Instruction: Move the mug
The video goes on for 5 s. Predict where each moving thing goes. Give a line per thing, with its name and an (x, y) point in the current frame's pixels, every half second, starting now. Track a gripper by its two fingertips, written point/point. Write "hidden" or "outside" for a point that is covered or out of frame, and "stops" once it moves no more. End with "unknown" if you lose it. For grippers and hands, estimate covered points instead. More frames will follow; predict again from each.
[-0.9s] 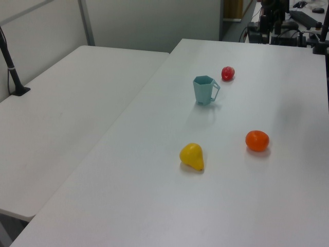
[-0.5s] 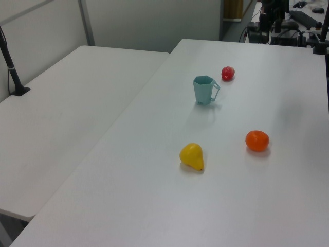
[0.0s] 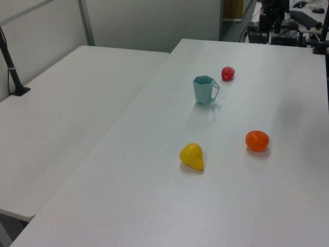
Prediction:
teal hexagonal mug: (205, 90) (205, 90) (205, 90) (205, 90) (205, 90) (205, 90) (206, 90) (205, 89) (207, 82) (215, 77) (234, 78)
gripper: (277, 36)/(266, 44) (259, 44)/(249, 51) (244, 61)/(235, 69) (230, 77)/(222, 86) (228, 86)/(220, 95) (223, 89)/(215, 97) (220, 94)/(217, 97) (220, 94)/(217, 97) (218, 91)/(215, 93) (228, 83)/(225, 86) (250, 85)/(247, 87)

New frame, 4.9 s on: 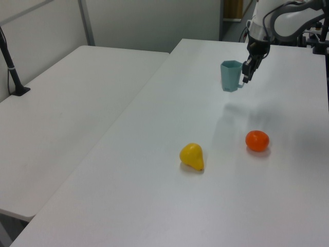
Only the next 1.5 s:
teal hexagonal mug: (233, 76) (240, 88) (243, 95) (244, 97)
gripper: (247, 82)/(245, 84) (256, 95)/(253, 97) (259, 101)/(257, 104) (261, 101)/(256, 106)

